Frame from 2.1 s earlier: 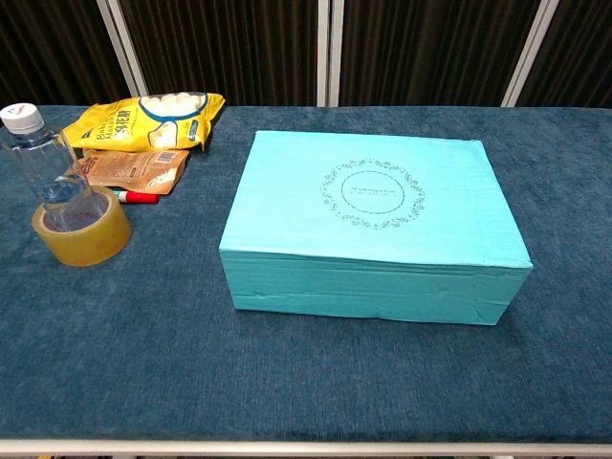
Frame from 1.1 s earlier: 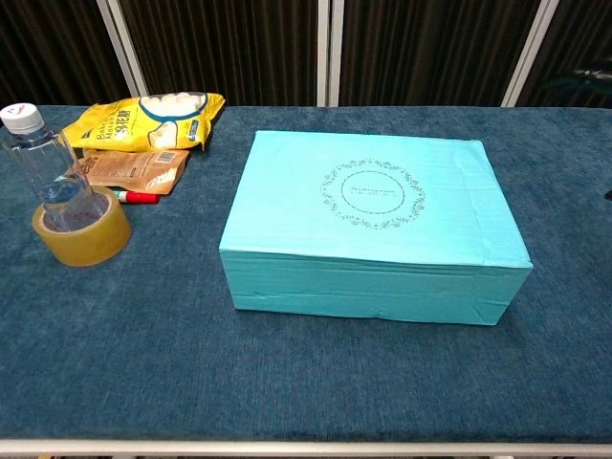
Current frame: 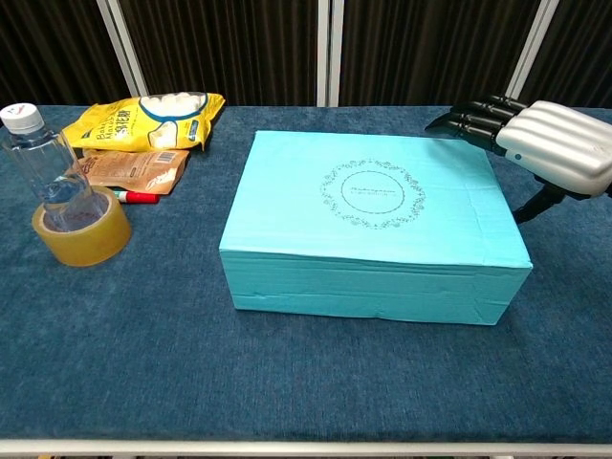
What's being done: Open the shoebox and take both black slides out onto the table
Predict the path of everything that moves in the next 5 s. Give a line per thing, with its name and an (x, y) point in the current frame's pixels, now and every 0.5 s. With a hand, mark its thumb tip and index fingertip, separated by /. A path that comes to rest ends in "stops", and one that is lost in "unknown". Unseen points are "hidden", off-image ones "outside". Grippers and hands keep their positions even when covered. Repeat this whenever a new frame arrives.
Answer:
turquoise shoebox: (374, 224) (349, 227) (349, 221) (355, 210) (360, 167) (371, 156) (371, 164) (370, 192) stops
black slide sandal: hidden hidden hidden hidden (352, 236) (365, 236) stops
five-fingered robot hand: (497, 225)/(426, 129) (481, 225)/(424, 175) (483, 206)/(438, 161) (509, 177)/(449, 133) (489, 111)/(485, 72) (476, 77)/(494, 75) (446, 91)/(484, 70) (495, 124)/(481, 71) (501, 159)/(435, 60) (456, 195)/(378, 104) (418, 212)/(339, 142)

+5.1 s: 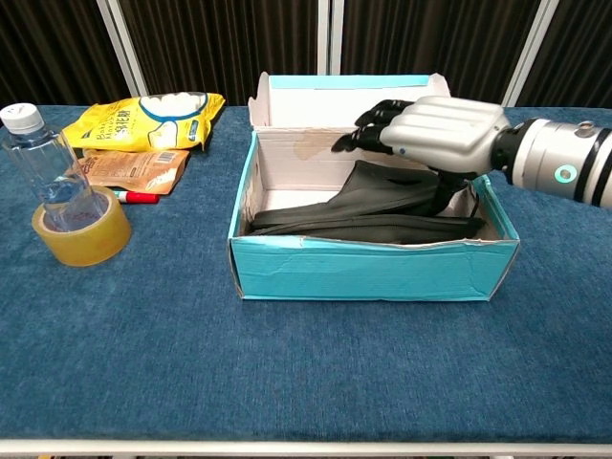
turquoise shoebox: (370, 193) (363, 189) (340, 172) (323, 172) (340, 190) (364, 201) stops
black slide sandal: (363, 195) (354, 174) (335, 140) (328, 148) (344, 169) (359, 174) (395, 127) (506, 81) (596, 141) (560, 151) (536, 176)
black slide sandal: (365, 236) (361, 224) (338, 184) (320, 195) (340, 223) (363, 237) (364, 238) (361, 244) (361, 244) (365, 240) (367, 238)
five-fingered robot hand: (411, 214)/(333, 149) (390, 186)/(337, 144) (379, 157)/(326, 106) (356, 164)/(325, 107) (366, 175)/(333, 126) (382, 178)/(337, 137) (426, 137)/(376, 90) (483, 81)/(440, 15) (610, 167)/(593, 123) (574, 164)/(535, 121) (557, 185)/(497, 121)

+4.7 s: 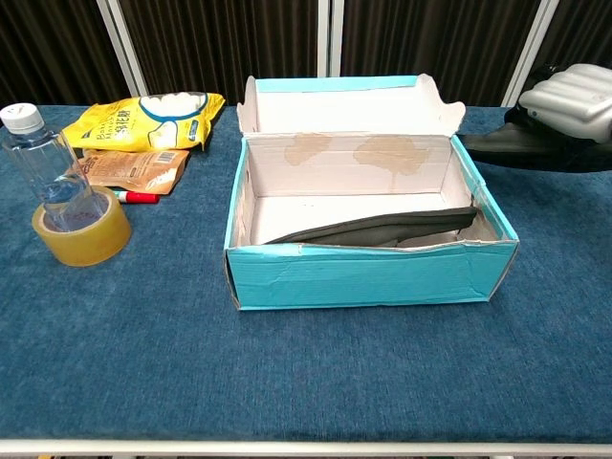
black slide sandal: (542, 148) (533, 195) stops
black slide sandal: (367, 238) (367, 238) (367, 238) (367, 238) (365, 234) (352, 216) (333, 185) (314, 120) (349, 147) (382, 242) (375, 296)
five-fingered robot hand: (555, 162)/(506, 120) (559, 200)/(491, 121) (502, 179)/(437, 88) (427, 234)/(342, 164) (435, 241)/(349, 193) (402, 220)/(341, 189) (388, 171)/(326, 142) (400, 126)/(333, 67) (461, 171)/(385, 89) (491, 254)/(403, 186) (438, 295)/(335, 228)

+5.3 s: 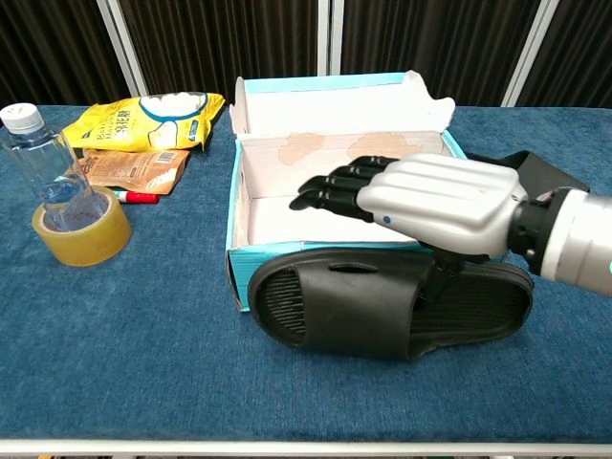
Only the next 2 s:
black slide sandal: (385, 302) (373, 299) (481, 255) (524, 295) (535, 320)
five-fingered robot hand: (406, 308)/(291, 206) (384, 279)/(287, 174) (500, 217)/(412, 95) (566, 240)/(497, 134) (610, 210)/(554, 115)

